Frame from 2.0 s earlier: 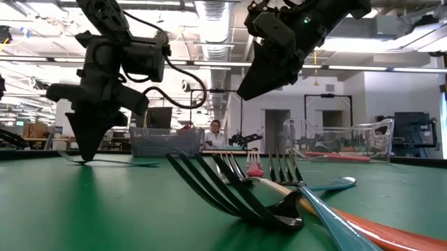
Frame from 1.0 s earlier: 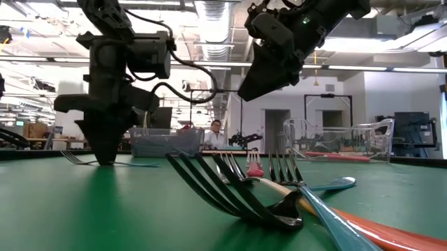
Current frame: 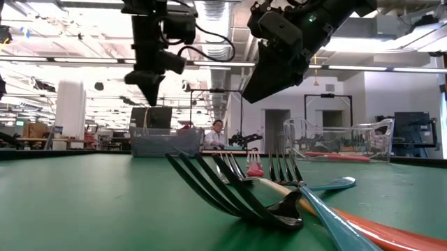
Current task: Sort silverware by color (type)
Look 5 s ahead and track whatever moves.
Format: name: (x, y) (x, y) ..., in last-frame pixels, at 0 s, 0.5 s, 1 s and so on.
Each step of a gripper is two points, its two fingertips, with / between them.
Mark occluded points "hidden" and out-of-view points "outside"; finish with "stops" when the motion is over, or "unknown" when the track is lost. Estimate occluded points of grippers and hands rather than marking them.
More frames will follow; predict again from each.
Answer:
teal-handled fork: (154, 106) (166, 124) (166, 148) stops
pink-handled fork: (255, 167) (255, 167) (255, 167) (256, 168) (259, 169) (271, 169) (308, 163) (309, 132) (305, 94) (317, 98) (329, 102)
robot's left gripper: (151, 106)/(151, 106) (165, 112)/(164, 113) (174, 107)/(175, 109) (187, 88)/(188, 89) (168, 82)/(168, 84) (167, 82)/(168, 84) (160, 82)/(160, 84) (144, 43)/(143, 43) (141, 56)/(139, 57) (146, 91)/(144, 93) (153, 97)/(151, 98)
robot's right gripper: (243, 97)/(248, 101) (248, 97)/(253, 102) (258, 103)/(267, 107) (253, 143)/(264, 146) (241, 157)/(255, 161) (248, 168)/(264, 172) (292, 180)/(297, 179) (279, 127)/(282, 127) (271, 84)/(272, 85) (317, 110)/(317, 108) (328, 115)/(327, 113)

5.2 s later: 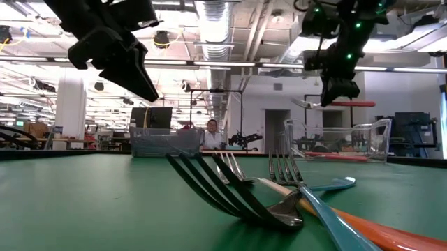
pink-handled fork: (334, 104) (335, 124) (336, 144) (337, 156) (337, 156) (337, 156) hidden (337, 156) stops
teal-handled fork: (265, 197) (265, 197) (265, 197) (265, 197) (265, 197) (266, 197) (279, 190) (332, 149) (295, 85) (265, 79) (244, 76)
orange-handled fork: (328, 212) (328, 212) (328, 212) (328, 212) (328, 212) (327, 212) (329, 207) (356, 178) stops
teal-handled fork: (320, 208) (320, 208) (320, 208) (320, 208) (320, 208) (321, 208) (332, 208) (364, 211) stops
robot's left gripper: (156, 99)/(154, 100) (160, 100)/(158, 102) (165, 99)/(164, 100) (164, 99)/(164, 100) (175, 81)/(175, 82) (183, 65)/(183, 65) (182, 67)/(182, 67) (172, 76)/(172, 77) (188, 61)/(192, 60) (208, 43)/(214, 29) (202, 57)/(210, 48)
robot's right gripper: (322, 106)/(322, 104) (327, 117)/(327, 115) (323, 117)/(328, 112) (307, 105)/(307, 110) (318, 96)/(306, 109) (342, 145)/(308, 150) (329, 216)/(308, 211) (357, 154)/(356, 154) (276, 67)/(277, 67) (254, 78)/(255, 78) (237, 69)/(237, 69)

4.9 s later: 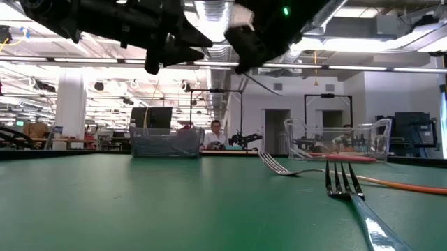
teal-handled fork: (251, 78) (215, 68) (180, 57) (64, 29) hidden hidden hidden hidden hidden hidden (17, 134)
clear plastic bin: hidden hidden hidden hidden hidden hidden hidden hidden (3, 117) (3, 108) (17, 128)
robot's left gripper: (204, 55)/(212, 45) (204, 52)/(208, 48) (182, 51)/(182, 51) (25, 20)/(25, 20) outside outside outside outside outside outside outside
robot's right gripper: (238, 72)/(238, 72) (238, 69)/(239, 69) (239, 52)/(247, 51) (244, 38)/(254, 41) (254, 42)/(263, 45) (259, 67)/(270, 69) (264, 70)/(275, 72) (267, 71)/(278, 72) (268, 72)/(279, 73) stops

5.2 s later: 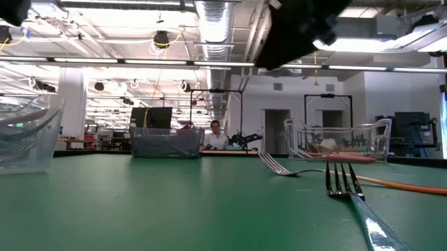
teal-handled fork: (17, 134) (17, 134) (17, 134) (22, 130) (28, 125) (34, 120) (38, 120) (56, 124) (70, 119) (74, 75) (80, 54)
clear plastic bin: (22, 135) (22, 135) (22, 135) (33, 128) (46, 119) (59, 110) (68, 113) (77, 113) (85, 120) (87, 117) (110, 120)
robot's left gripper: outside outside outside outside (17, 130)/(17, 130) (20, 133)/(20, 133) (35, 133)/(35, 133) (60, 135)/(60, 135) (89, 110)/(89, 111) (91, 63)/(91, 63) (106, 52)/(106, 52)
robot's right gripper: (258, 68)/(268, 70) (233, 62)/(243, 67) (217, 58)/(228, 66) (132, 55)/(145, 66) (114, 86)/(119, 80) (118, 84)/(117, 72) (118, 83)/(116, 72) (122, 101)/(122, 100) (135, 117)/(135, 116) (140, 117)/(140, 116) (169, 134)/(169, 133)

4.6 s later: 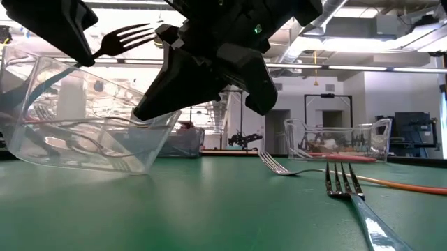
teal-handled fork: (73, 70) (82, 51) (94, 33) (101, 27) (101, 27) (120, 59) (129, 101) (89, 105) (99, 83) (145, 79) (164, 110)
clear plastic bin: (87, 117) (116, 120) (137, 128) (137, 134) (90, 136) (48, 137) (49, 137) (37, 138) (29, 139) stops
robot's left gripper: (89, 65)/(89, 65) (105, 43)/(105, 43) outside outside outside (126, 34)/(126, 34) (153, 87)/(153, 87) (91, 94)/(91, 94) (91, 54)/(91, 54) (143, 83)/(143, 83) (166, 103)/(166, 103)
robot's right gripper: (141, 117)/(140, 116) (169, 133)/(169, 133) (160, 85)/(162, 85) (194, 104)/(203, 103) (138, 141)/(145, 143) (106, 105)/(114, 107) (145, 113)/(151, 113) (186, 136)/(189, 132) (195, 136)/(197, 132) (223, 138)/(224, 132) (239, 123)/(240, 117)

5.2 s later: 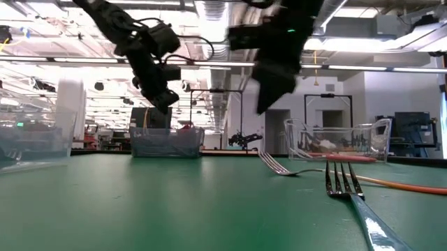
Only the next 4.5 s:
teal-handled fork: (166, 127) (167, 141) (168, 146) stops
orange-handled fork: (356, 178) (356, 178) (357, 178) (357, 178) (334, 126) (288, 77) hidden hidden hidden (13, 87)
robot's left gripper: (165, 112)/(166, 113) (174, 90)/(180, 95) (186, 89)/(189, 87) (190, 66)/(192, 61) (178, 60)/(180, 56) (219, 42)/(224, 28) (224, 45)/(230, 36) (210, 49)/(210, 49) (60, 14)/(60, 14) (27, 59)/(27, 59)
robot's right gripper: (256, 116)/(257, 111) (298, 103)/(302, 105) (306, 126)/(311, 131) (315, 185)/(320, 184) (316, 138)/(316, 138) (263, 58)/(264, 58) (259, 60)/(259, 60) (255, 21)/(258, 22) outside outside

